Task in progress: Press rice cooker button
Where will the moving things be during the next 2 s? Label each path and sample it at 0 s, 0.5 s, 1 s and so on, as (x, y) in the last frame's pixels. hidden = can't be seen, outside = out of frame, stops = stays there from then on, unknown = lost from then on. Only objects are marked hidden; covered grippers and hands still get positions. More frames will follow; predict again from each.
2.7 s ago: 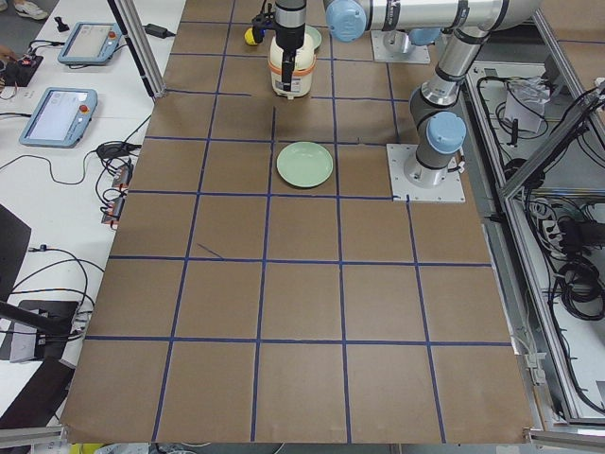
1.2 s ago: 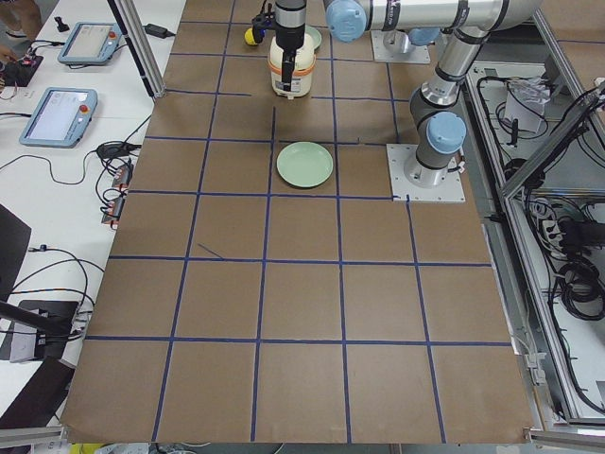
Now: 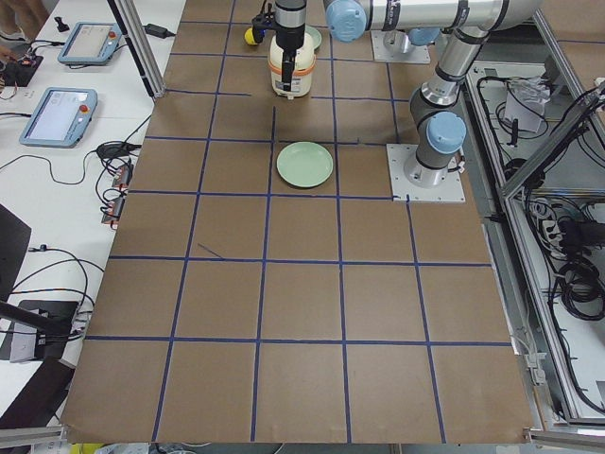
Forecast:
white rice cooker lid: (292, 50) (292, 43) (291, 36) stops

